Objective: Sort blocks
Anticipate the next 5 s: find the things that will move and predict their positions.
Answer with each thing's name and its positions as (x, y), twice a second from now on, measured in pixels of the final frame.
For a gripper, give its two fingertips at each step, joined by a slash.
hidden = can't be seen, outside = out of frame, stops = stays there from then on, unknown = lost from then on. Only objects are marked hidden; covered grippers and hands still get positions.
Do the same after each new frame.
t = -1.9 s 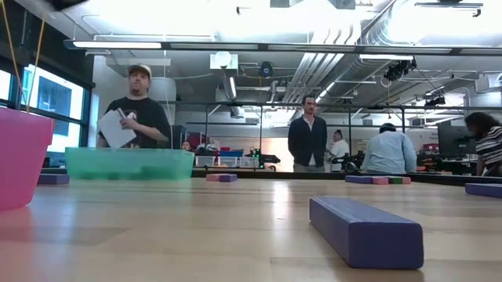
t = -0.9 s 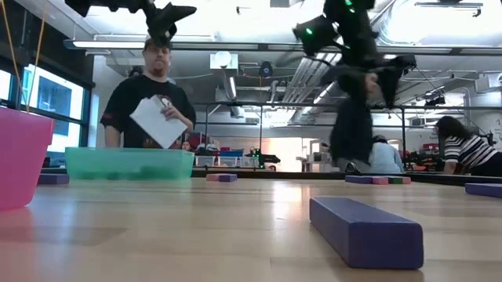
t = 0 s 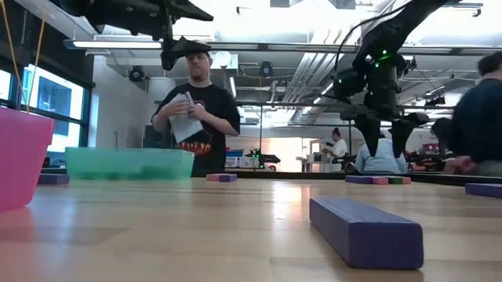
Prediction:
pink block: (379, 180) (379, 180) (378, 180) (377, 180) (383, 180) (351, 121) (309, 48) (274, 3) (256, 2) (229, 21) (190, 70)
robot's left gripper: (212, 48)/(213, 20) (202, 54)/(201, 29) (200, 56)/(200, 29) (202, 52)/(201, 25) (205, 10)/outside (203, 1)/outside (226, 18)/(219, 3) (245, 14)/(237, 25) outside/(241, 7) outside/(253, 3) (251, 8)/(250, 10)
robot's right gripper: (373, 155)/(394, 157) (378, 169)/(403, 172) (368, 181)/(390, 181) (371, 184)/(385, 183) (379, 182)/(382, 182) (389, 150)/(392, 151) (317, 38)/(318, 41) (276, 9)/(277, 13) (266, 7)/(267, 11) (267, 2)/(267, 6) outside/(270, 6)

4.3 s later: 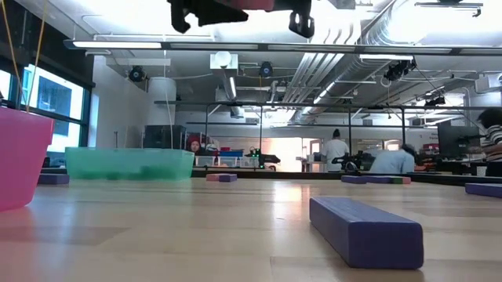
pink block: (245, 2) (206, 50) (167, 99) (147, 125) (142, 132) hidden hidden hidden hidden hidden (155, 95)
robot's left gripper: (256, 4)/(248, 14) outside (204, 65)/(204, 65) (145, 132)/(146, 131) (143, 125)/(152, 124) (139, 132)/(146, 131) (128, 156)/(144, 157) (131, 157)/(146, 158) (131, 170)/(142, 171) (142, 152)/(145, 152) (139, 51)/(140, 47)
robot's right gripper: (266, 2)/(267, 7) outside/(266, 3) outside/(286, 4) (283, 11)/(291, 34) (284, 13)/(291, 35) (284, 15)/(291, 37) (283, 17)/(291, 38) (283, 17)/(291, 38) (283, 17)/(291, 38) (283, 17)/(290, 38) (279, 11)/(284, 32)

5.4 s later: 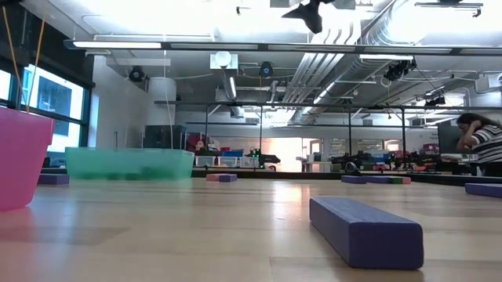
purple block: (494, 190) (494, 190) (494, 190) (494, 190) (494, 190) (496, 190) (497, 190) (492, 190) (482, 190) (460, 189) (439, 189)
robot's left gripper: outside outside outside (75, 55)/(40, 20) (177, 37)/(181, 11) (194, 21)/(203, 1) outside outside outside stops
robot's right gripper: outside/(277, 14) outside outside/(342, 27) (462, 121)/(491, 125) (492, 155)/(494, 155) (499, 163)/(499, 163) outside outside outside (438, 185)/(438, 185) (372, 180)/(372, 180)

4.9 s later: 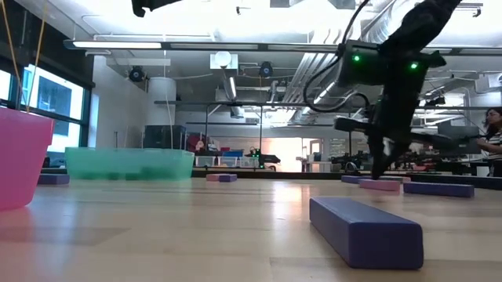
pink block: (380, 185) (387, 186) (387, 186) (387, 179) (386, 168) hidden hidden hidden (217, 23) (145, 19) hidden
purple block: (438, 189) (442, 190) (442, 190) (446, 190) (457, 191) (468, 191) stops
robot's left gripper: outside outside outside outside outside outside outside outside outside (148, 23)/(147, 20) outside
robot's right gripper: (374, 181)/(374, 181) (374, 139)/(375, 140) (369, 164)/(393, 169) (386, 198)/(401, 197) (331, 103)/(333, 105) outside outside outside outside outside outside

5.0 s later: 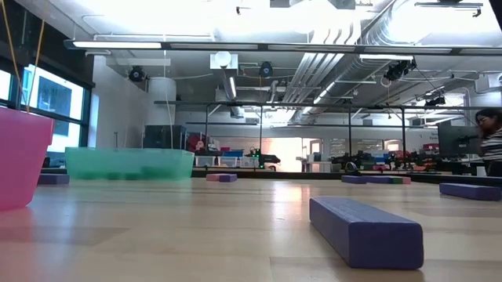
robot's left gripper: outside outside outside outside outside (210, 30)/(218, 16) (215, 42)/(220, 28) (207, 47)/(213, 34) stops
robot's right gripper: outside outside outside outside/(270, 19) (330, 96)/(344, 97) (376, 144)/(395, 144) (397, 154)/(400, 154) (389, 163)/(389, 163) (402, 173)/(402, 173) (403, 173)/(403, 173) (407, 175)/(407, 175)

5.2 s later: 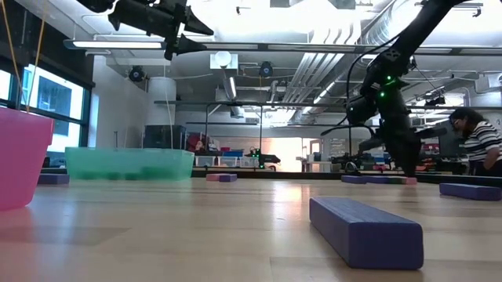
pink block: (408, 181) (404, 181) (389, 181) (375, 182) (371, 182) (371, 182) (371, 182) (330, 181) (303, 181) stops
purple block: (377, 179) (377, 179) (371, 179) (366, 179) stops
green block: (394, 180) (390, 180) (378, 180) (372, 179) stops
robot's right gripper: (412, 175)/(412, 175) (410, 177)/(410, 177) (390, 177)/(390, 177) (362, 176)/(362, 176) (337, 147)/(337, 147) (373, 169)/(373, 169) (376, 170)/(376, 170) (345, 184)/(345, 184) (287, 149)/(287, 149) (290, 119)/(295, 125) (290, 153)/(291, 153)

